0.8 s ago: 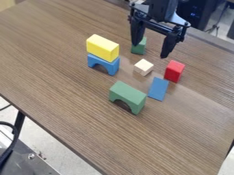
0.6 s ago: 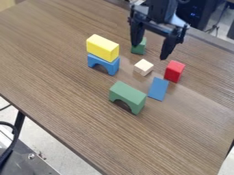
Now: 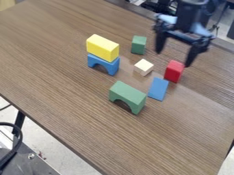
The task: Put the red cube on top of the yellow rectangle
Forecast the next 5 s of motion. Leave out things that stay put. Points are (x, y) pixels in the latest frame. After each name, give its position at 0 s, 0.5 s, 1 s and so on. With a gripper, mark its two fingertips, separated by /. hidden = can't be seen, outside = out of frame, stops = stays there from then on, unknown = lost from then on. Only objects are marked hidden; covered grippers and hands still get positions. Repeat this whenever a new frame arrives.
red cube: (174, 72) (174, 72) (174, 72) (174, 72) (174, 72) (174, 72) (174, 72) (175, 74) (167, 57) (145, 35) (124, 31)
black robot gripper: (158, 53)/(186, 67) (177, 47)/(206, 57) (168, 52)/(196, 61) (158, 57)/(186, 65) (160, 58)/(188, 65) (163, 59)/(191, 66) (163, 68)/(190, 76) (164, 74)/(187, 82) (155, 59)/(176, 65) (134, 39)/(156, 43) (114, 34)/(135, 37)

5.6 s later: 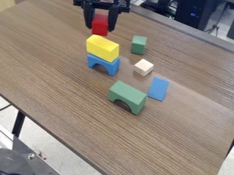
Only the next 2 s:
red cube: (100, 25) (99, 30) (101, 31) (101, 33) (101, 34)
black robot gripper: (90, 28)/(110, 31) (89, 33)/(109, 36) (90, 35)/(111, 37) (87, 36)/(113, 38) (86, 33)/(115, 35)

